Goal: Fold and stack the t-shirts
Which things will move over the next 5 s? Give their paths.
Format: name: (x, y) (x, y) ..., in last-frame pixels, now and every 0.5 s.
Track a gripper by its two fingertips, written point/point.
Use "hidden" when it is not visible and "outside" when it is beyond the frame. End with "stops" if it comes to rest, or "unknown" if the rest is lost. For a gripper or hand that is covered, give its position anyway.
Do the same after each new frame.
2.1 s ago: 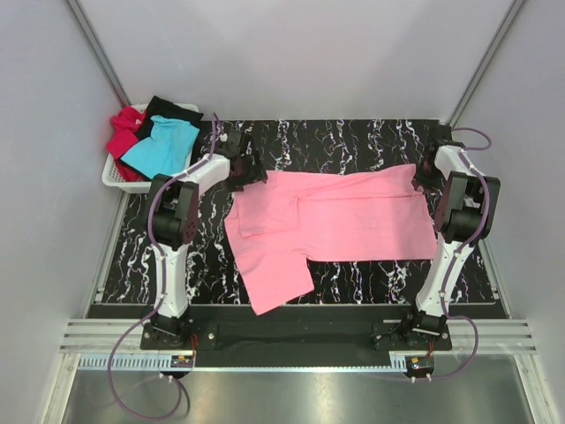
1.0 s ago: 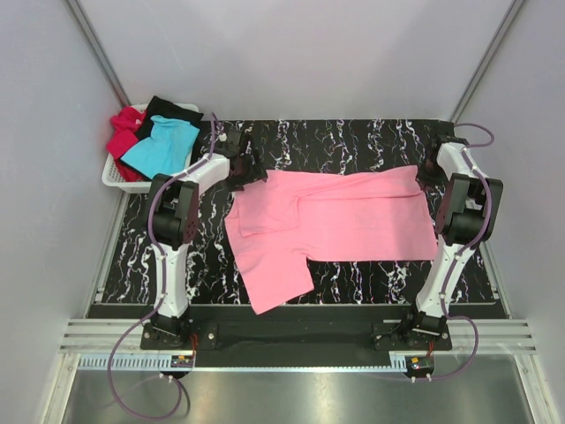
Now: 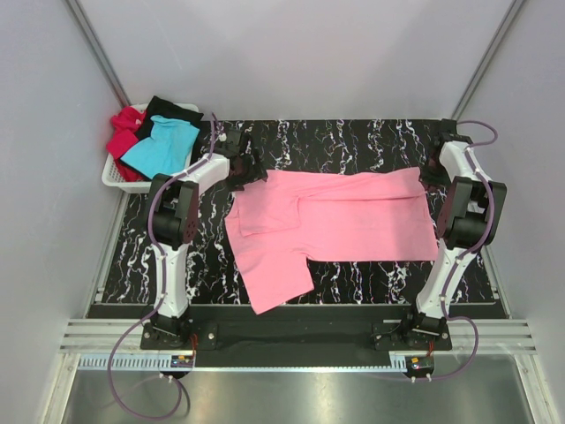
pink t-shirt: (320, 226) (320, 226) (320, 226) (320, 226) (320, 226) (321, 226) (320, 222) (318, 212) (316, 199) stops
robot's left gripper: (243, 189)/(264, 180) (243, 188)/(265, 180) (246, 166)/(268, 159) (253, 177)/(272, 166) (251, 178)/(268, 164) (245, 171)/(266, 164) (262, 181)/(269, 178) (253, 171)/(259, 167) (249, 155)/(256, 151) (243, 149)/(251, 145) (209, 92)/(233, 82)
robot's right gripper: (429, 191)/(429, 191) (424, 196)/(433, 199) (415, 167)/(415, 167) (403, 188)/(406, 189) (410, 192)/(413, 194) (406, 176)/(420, 183) (409, 182)/(413, 183) (404, 176)/(407, 178) (395, 155)/(401, 158) (395, 153)/(401, 155) (408, 112)/(434, 122)

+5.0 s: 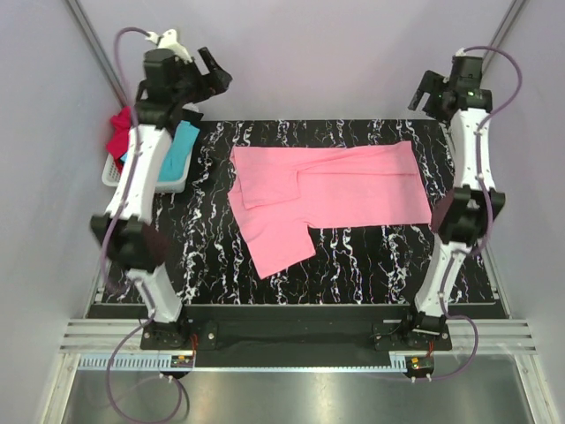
pink t-shirt: (317, 197) (317, 197) (317, 197) (317, 197) (317, 197) (317, 197) (317, 195) (322, 190) (326, 183) (328, 178) (329, 176)
robot's left gripper: (206, 88)/(231, 78) (227, 221)/(248, 207) (248, 273)/(262, 260) (255, 281)/(268, 270) (261, 276)/(265, 272) (262, 272)/(262, 272) (261, 268)/(261, 267) (269, 237)/(269, 237) (258, 200)/(258, 200) (260, 179)/(260, 179) (260, 166)/(260, 166)
robot's right gripper: (410, 109)/(437, 120) (409, 200)/(434, 218) (415, 210)/(434, 232) (424, 208)/(442, 231) (424, 210)/(441, 233) (424, 212)/(437, 231) (428, 215)/(432, 220) (433, 216)/(433, 216) (440, 187)/(440, 187) (438, 179)/(438, 179) (438, 176)/(438, 176)

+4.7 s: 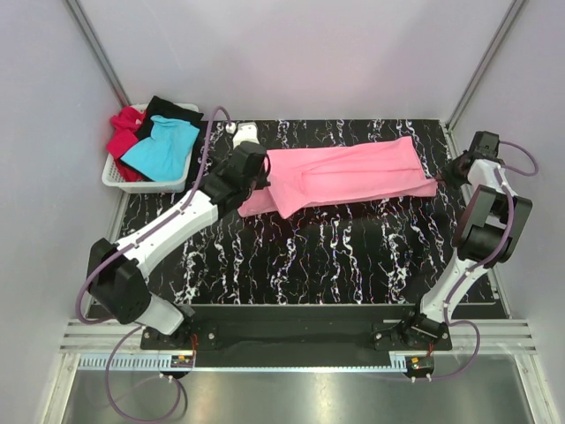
robot's left gripper: (260, 173)/(260, 173) (262, 166)/(263, 166) (256, 162)/(256, 162) (251, 153)/(251, 153) (250, 152)/(250, 152) (247, 153)/(247, 153) (242, 157)/(242, 157) (245, 164)/(245, 164) (239, 163)/(239, 163) (241, 166)/(241, 166) (228, 152)/(255, 147)
robot's right gripper: (438, 179)/(438, 179) (438, 174)/(438, 174) (436, 175)/(436, 175) (437, 168)/(437, 168) (438, 162)/(438, 162) (436, 164)/(436, 164) (433, 161)/(433, 161) (426, 159)/(426, 159) (427, 151)/(427, 151) (421, 160)/(422, 161) (413, 139)/(430, 155)

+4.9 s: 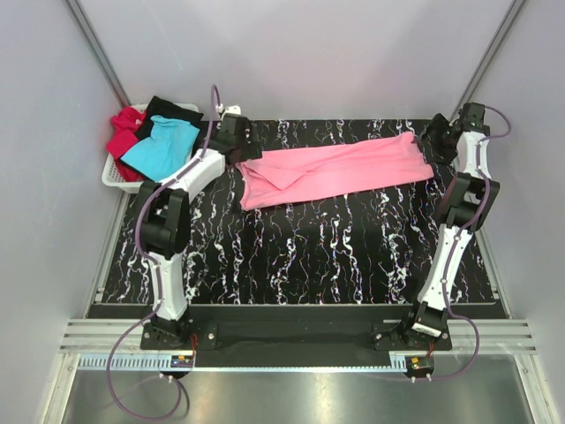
pink t-shirt: (335, 170) (335, 170) (335, 170) (335, 170) (335, 170) (335, 170) (335, 170) (334, 170) (332, 170) (326, 174) (320, 183)
robot's left gripper: (228, 157)/(254, 152) (245, 174)/(268, 160) (268, 188)/(285, 171) (276, 189)/(287, 175) (286, 173)/(286, 172) (289, 149)/(289, 149) (272, 156)/(294, 146) (264, 169)/(283, 155) (260, 185)/(278, 168) (247, 184)/(265, 167) (235, 185)/(256, 172)
robot's right gripper: (413, 142)/(429, 158) (383, 127)/(405, 141) (367, 155)/(389, 169) (369, 151)/(392, 163) (371, 155)/(394, 166) (372, 156)/(395, 167) (369, 163)/(392, 175) (370, 163)/(393, 174) (370, 166)/(394, 172) (368, 173)/(392, 177) (369, 193)/(393, 198)

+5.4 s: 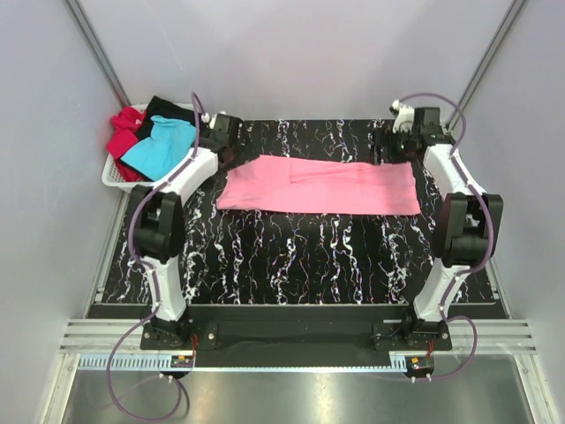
pink t-shirt: (319, 186) (319, 186) (319, 186) (319, 189) (321, 198) (318, 211) (312, 220) stops
robot's left gripper: (230, 169)/(254, 157) (247, 173)/(264, 149) (255, 190)/(266, 165) (258, 197)/(272, 176) (251, 184)/(270, 168) (267, 165)/(289, 153) (289, 162)/(311, 153) (288, 161)/(310, 152) (284, 144)/(305, 135) (250, 142)/(276, 136) (273, 173)/(290, 164)
robot's right gripper: (366, 161)/(389, 159) (369, 174)/(383, 153) (365, 200)/(373, 179) (360, 199)/(369, 178) (348, 227)/(359, 208) (318, 251)/(337, 239) (294, 257)/(319, 255) (292, 256)/(318, 255) (285, 209)/(312, 204) (343, 164)/(372, 169) (322, 145)/(340, 150)

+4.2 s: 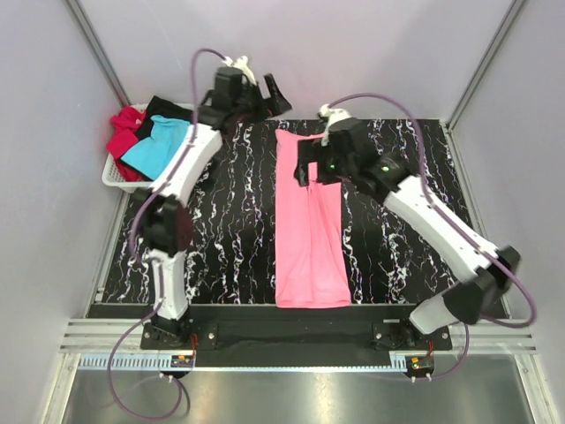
pink t-shirt: (311, 221) (310, 220) (310, 220) (311, 216) (313, 208) stops
robot's left gripper: (267, 115)/(291, 107) (258, 169)/(280, 160) (278, 173)/(295, 163) (282, 168)/(297, 156) (277, 159)/(293, 148) (258, 182)/(280, 173) (264, 272)/(282, 263) (276, 283)/(291, 275) (282, 285)/(291, 280) (288, 283)/(288, 283) (281, 283)/(281, 283)
robot's right gripper: (296, 174)/(327, 169) (335, 164)/(361, 168) (322, 150)/(342, 158) (315, 151)/(334, 159) (325, 147)/(345, 152) (340, 160)/(363, 170) (350, 256)/(363, 266) (349, 274)/(362, 283) (347, 275)/(355, 281) (347, 273)/(357, 278) (343, 277)/(355, 283)

